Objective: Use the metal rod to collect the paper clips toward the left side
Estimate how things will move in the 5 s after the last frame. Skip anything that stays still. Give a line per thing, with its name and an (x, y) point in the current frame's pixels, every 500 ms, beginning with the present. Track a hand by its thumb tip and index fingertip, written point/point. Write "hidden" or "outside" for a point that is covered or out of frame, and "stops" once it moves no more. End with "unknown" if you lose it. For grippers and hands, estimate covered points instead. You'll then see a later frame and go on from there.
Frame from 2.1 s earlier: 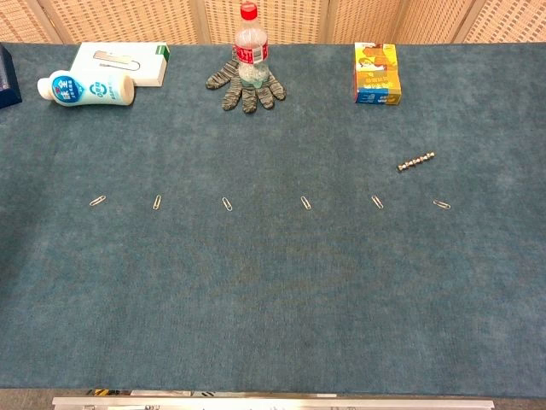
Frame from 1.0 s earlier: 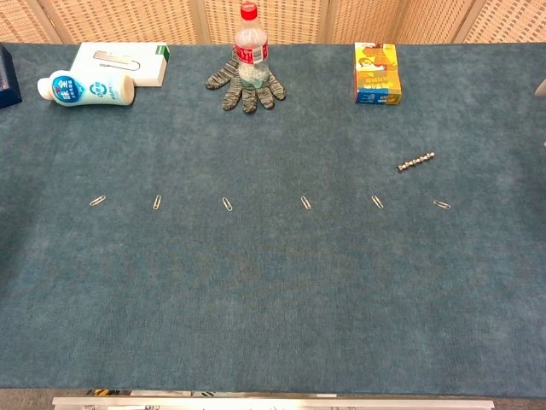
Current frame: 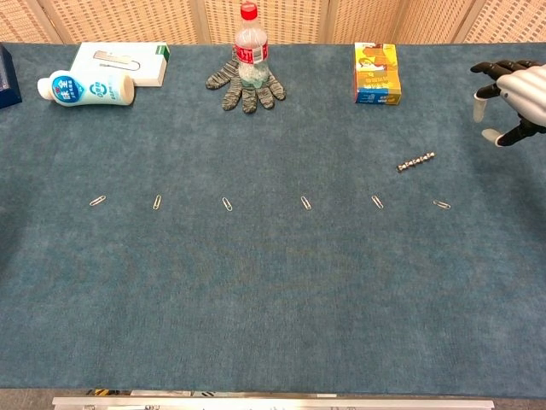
beaded metal rod: (415, 161) (415, 161) (415, 161) (415, 161) (415, 161) (415, 161) (415, 161) (416, 161) (419, 161) (425, 155) (456, 165)
right robot hand: (483, 132)/(478, 120) (456, 145)/(451, 135) (437, 153)/(431, 144) (433, 157)/(427, 148) (429, 157)/(423, 149) (428, 160)/(421, 152) (426, 162)/(420, 153) (426, 162)/(420, 153) (427, 162)/(426, 155) (435, 155)/(433, 148) (467, 166)/(465, 159)

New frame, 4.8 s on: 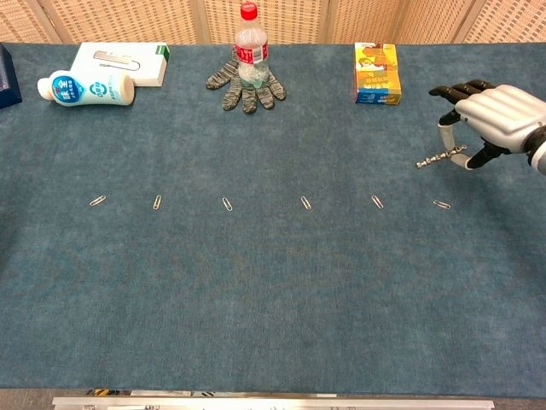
beaded metal rod: (441, 156) (479, 179) (484, 193) (475, 194) (453, 181) (421, 175) (401, 181) (390, 179) (368, 173) (343, 169) (323, 171)
silver paper clip: (442, 204) (442, 204) (442, 204) (445, 200) (426, 186) (395, 181) (375, 189) (364, 186) (342, 181) (318, 178) (297, 180)
silver paper clip: (377, 202) (377, 202) (377, 202) (377, 202) (377, 202) (377, 202) (376, 201) (369, 197) (348, 192) (324, 188) (304, 192)
right robot hand: (452, 157)/(450, 150) (491, 179)/(488, 171) (497, 193)/(494, 185) (487, 194)/(485, 187) (464, 181)/(462, 173) (433, 175)/(430, 167) (412, 181)/(409, 174) (401, 178)/(398, 171) (379, 172)/(376, 165) (355, 168)/(351, 161) (335, 170)/(332, 164)

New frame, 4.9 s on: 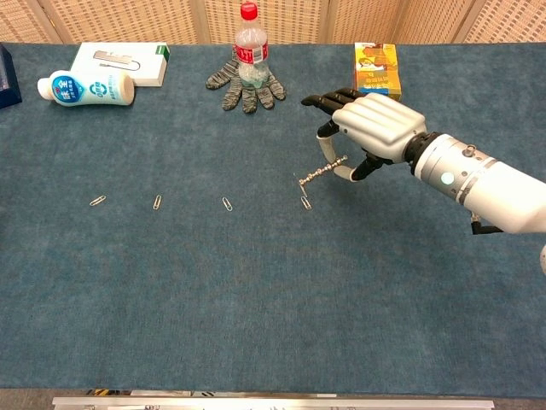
beaded metal rod: (323, 170) (323, 175) (327, 188) (323, 189) (299, 190) (283, 209) (280, 222) stops
silver paper clip: (297, 179) (298, 183) (303, 196) (298, 198) (273, 199) (256, 220) stops
silver paper clip: (304, 190) (305, 195) (309, 207) (305, 208) (281, 210) (265, 230) (258, 212) stops
silver paper clip: (305, 202) (305, 202) (305, 202) (301, 200) (277, 201) (260, 221) (256, 221) stops
right robot hand: (335, 169)/(332, 162) (334, 174)/(332, 167) (338, 187)/(335, 179) (333, 188)/(330, 180) (310, 189)/(307, 180) (294, 206)/(290, 199) (301, 231)/(257, 179) (346, 184)/(306, 118) (453, 142)/(432, 67) (527, 114)/(519, 33) outside
left robot hand: outside outside outside outside outside outside outside outside outside (104, 167)/(122, 130) (152, 199)/(180, 157)

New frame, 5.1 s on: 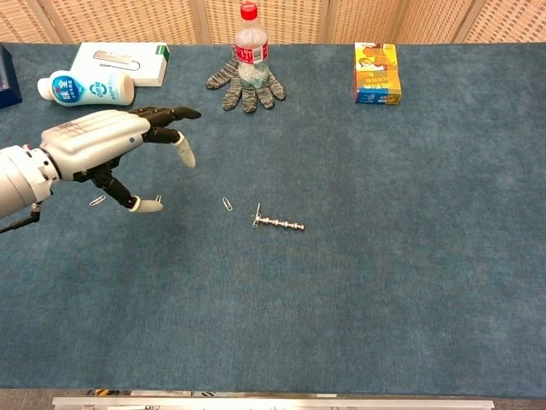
left robot hand: (162, 207)/(192, 166) (195, 202)/(224, 167) (219, 213)/(241, 182) (236, 220)/(253, 193) (248, 225)/(261, 201) (260, 226)/(271, 204) (267, 230)/(276, 209) (271, 227)/(279, 211) (276, 226)/(282, 213) stops

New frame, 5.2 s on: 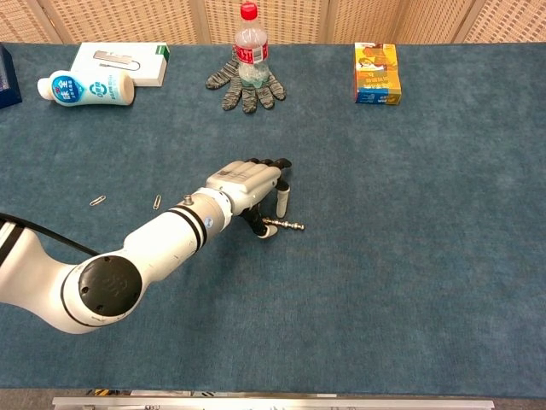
beaded metal rod: (280, 223) (280, 223) (280, 223) (280, 224) (276, 222) (270, 219) (252, 204) (225, 195) (222, 193) (239, 194) (253, 188)
silver paper clip: (258, 210) (258, 210) (258, 210) (259, 210) (256, 208) (249, 205) (229, 191) (201, 184) (197, 183) (214, 187) (226, 184)
left robot hand: (276, 229)/(281, 216) (277, 229)/(280, 217) (276, 229)/(277, 218) (276, 228)/(276, 220) (272, 227)/(272, 219) (267, 224)/(265, 215) (249, 209)/(247, 202) (221, 200)/(219, 192) (219, 199)/(216, 190) (236, 200)/(232, 192) (250, 194)/(245, 187)

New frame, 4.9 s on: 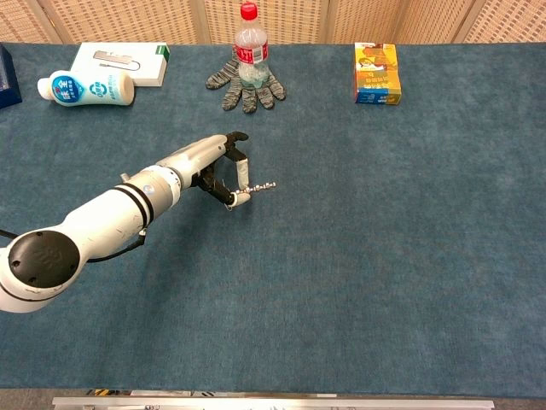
beaded metal rod: (252, 190) (255, 183) (250, 181) (243, 172) (240, 167) (216, 170) (207, 185) (207, 199) (206, 203) (198, 201) (163, 191)
silver paper clip: (225, 185) (227, 181) (224, 180) (217, 172) (212, 168) (189, 168) (181, 184) (183, 194) (183, 199) (174, 197) (137, 190)
silver paper clip: (227, 204) (227, 204) (227, 204) (227, 204) (227, 204) (227, 204) (227, 204) (227, 204) (227, 204) (217, 201) (179, 191)
left robot hand: (249, 196)/(244, 189) (252, 190)/(246, 183) (249, 188)/(242, 181) (242, 179)/(235, 173) (239, 176)/(231, 169) (214, 177)/(208, 170) (205, 192)/(200, 185) (205, 204)/(200, 198) (204, 209)/(199, 202) (196, 207)/(191, 201) (161, 198)/(155, 191)

